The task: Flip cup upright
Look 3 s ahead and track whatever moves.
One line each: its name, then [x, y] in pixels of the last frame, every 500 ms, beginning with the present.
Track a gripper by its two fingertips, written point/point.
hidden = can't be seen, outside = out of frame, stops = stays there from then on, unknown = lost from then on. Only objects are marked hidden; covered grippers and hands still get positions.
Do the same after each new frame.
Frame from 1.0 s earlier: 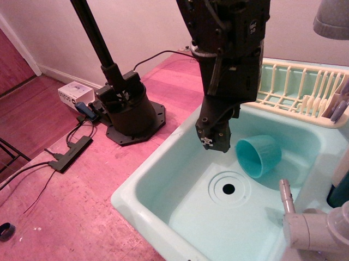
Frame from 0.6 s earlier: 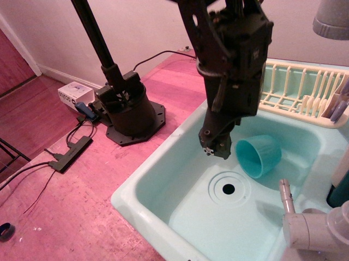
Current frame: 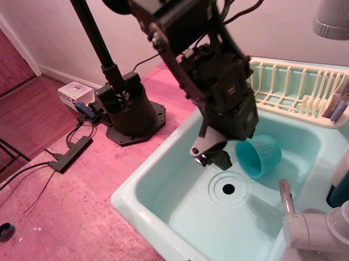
teal plastic cup: [258, 156] [258, 156] [261, 156] [256, 162] [245, 172] [225, 187] [213, 197]
black robot gripper: [228, 167]/[250, 136] [232, 154]/[253, 127] [257, 164]/[273, 137] [266, 161]/[275, 148] [263, 163]/[268, 158] [242, 173]/[247, 167] [229, 179]/[234, 172]

